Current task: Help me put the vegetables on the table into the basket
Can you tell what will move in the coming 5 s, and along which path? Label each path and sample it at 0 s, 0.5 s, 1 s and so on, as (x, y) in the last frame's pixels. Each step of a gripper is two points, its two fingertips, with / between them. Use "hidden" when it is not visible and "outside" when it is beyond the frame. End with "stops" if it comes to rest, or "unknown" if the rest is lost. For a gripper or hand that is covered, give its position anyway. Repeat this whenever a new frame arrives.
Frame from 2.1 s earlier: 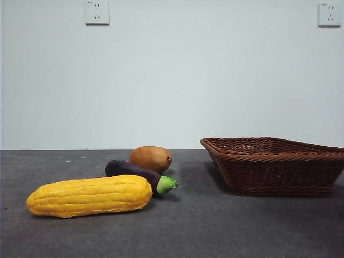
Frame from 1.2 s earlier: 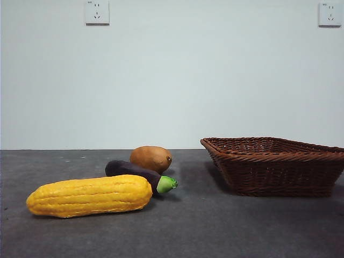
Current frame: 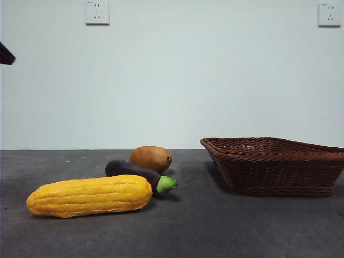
yellow corn cob: (89, 196) (89, 196) (89, 196) (89, 196) (89, 196) (89, 196) (89, 196) (89, 196) (119, 136) (164, 44) (195, 29)
brown wicker basket: (276, 166) (276, 166) (276, 166) (276, 166) (277, 163) (281, 142) (288, 94) (290, 91) (292, 93) (294, 95) (277, 92)
left gripper: (13, 61)/(8, 61) (8, 90)/(3, 90) (5, 94)/(1, 94) (5, 94)/(0, 94) (5, 96)/(0, 96) (10, 104)/(5, 104) (54, 140)/(41, 139) (90, 193)/(82, 184) (128, 141)/(114, 134) (173, 35)/(144, 37) (204, 24)/(175, 31)
right gripper: outside (305, 103)/(343, 116) (293, 133)/(329, 142) (294, 151)/(322, 154) (297, 148)/(315, 148) (306, 125)/(311, 124) (318, 74)/(323, 73) (321, 70)/(327, 68) (324, 71)/(330, 69) (328, 73)/(333, 71) (304, 70)/(311, 68)

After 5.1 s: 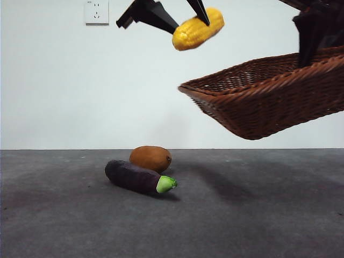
yellow corn cob: (198, 29) (212, 75) (227, 103) (235, 104) (235, 103) (247, 105) (255, 106) stops
brown potato: (150, 160) (150, 160) (150, 160) (150, 160) (150, 160) (150, 160) (150, 160) (150, 160) (162, 133) (176, 100) (195, 79)
brown wicker basket: (274, 92) (249, 82) (275, 99) (283, 99) (283, 100) (293, 103) (298, 104) stops
left gripper: (208, 24)/(178, 33) (226, 52)/(187, 69) (166, 19)/(134, 33) (123, 87)/(99, 85) (131, 138)/(119, 126) (136, 150)/(136, 140) (145, 161)/(149, 149) (147, 169)/(150, 157) (163, 143)/(156, 132) (183, 110)/(164, 101) (211, 75)/(176, 93)
right gripper: (301, 70)/(307, 68) (278, 58)/(285, 57) (301, 75)/(307, 71) (310, 77)/(316, 72) (309, 77)/(314, 72) (320, 78)/(325, 73) (328, 78)/(333, 74) (328, 78)/(334, 74) (326, 77)/(332, 73) (324, 77)/(330, 73) (327, 78)/(333, 74)

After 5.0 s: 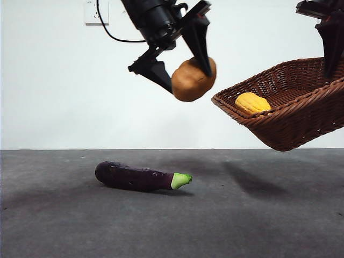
yellow corn cob: (254, 106) (250, 106) (240, 105) (232, 106) (234, 107) (238, 106) (242, 107) (243, 107) (243, 107) (241, 106) (239, 106)
brown potato: (193, 79) (240, 70) (290, 60) (268, 92) (272, 93) (278, 95) (282, 96) (284, 96) (284, 96) (282, 96) (276, 94)
purple eggplant: (141, 177) (141, 177) (141, 177) (141, 177) (141, 177) (141, 177) (141, 177) (141, 177) (141, 178) (140, 153) (142, 50)
brown wicker basket: (296, 103) (293, 102) (286, 102) (281, 103) (283, 104) (286, 106) (290, 107) (291, 107) (291, 108) (290, 107) (275, 98)
left gripper: (209, 75)/(175, 94) (259, 67)/(215, 87) (315, 57)/(261, 79) (325, 63)/(254, 84) outside (120, 99)/(110, 97) (113, 129)/(128, 119) (120, 181)/(134, 168) (126, 189)/(134, 178) (129, 161)/(133, 152) (149, 50)/(123, 52)
right gripper: (327, 78)/(333, 74) (325, 79)/(331, 75) (318, 78)/(323, 75) (315, 79)/(320, 76) (316, 80)/(322, 77) (319, 83)/(324, 80) (323, 85)/(329, 81) (324, 85)/(329, 82) (324, 85)/(329, 82) (322, 85)/(327, 82) (310, 75)/(316, 73)

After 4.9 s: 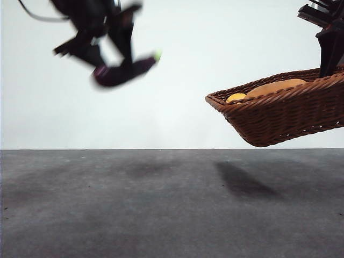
yellow corn cob: (239, 106) hidden hidden hidden (192, 106) (212, 131) (226, 152) stops
brown potato: (276, 94) hidden hidden hidden (225, 103) (242, 133) (255, 149) (261, 156) stops
purple eggplant: (125, 70) (182, 2) (186, 10) hidden hidden hidden hidden (242, 155) stops
brown wicker basket: (285, 105) (250, 82) (214, 76) (201, 74) (244, 112) (260, 139) (269, 159) (270, 166) stops
left gripper: (130, 71)/(105, 71) (195, 0)/(168, 6) (197, 5)/(168, 19) (202, 10)/(160, 39) outside outside outside outside outside outside outside
right gripper: (321, 82)/(327, 78) (282, 60)/(288, 59) (251, 56)/(257, 55) (240, 53)/(247, 53) (269, 89)/(276, 87) (284, 122)/(290, 121) (294, 142)/(301, 141) (291, 151)/(320, 153) outside outside outside

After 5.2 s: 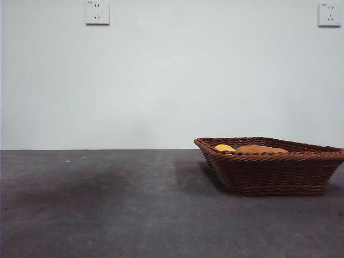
right gripper: outside outside outside (327, 35)/(343, 46) (319, 26)/(343, 38) (310, 15)/(343, 30) (313, 16)/(343, 31) (327, 20)/(343, 35) outside outside outside

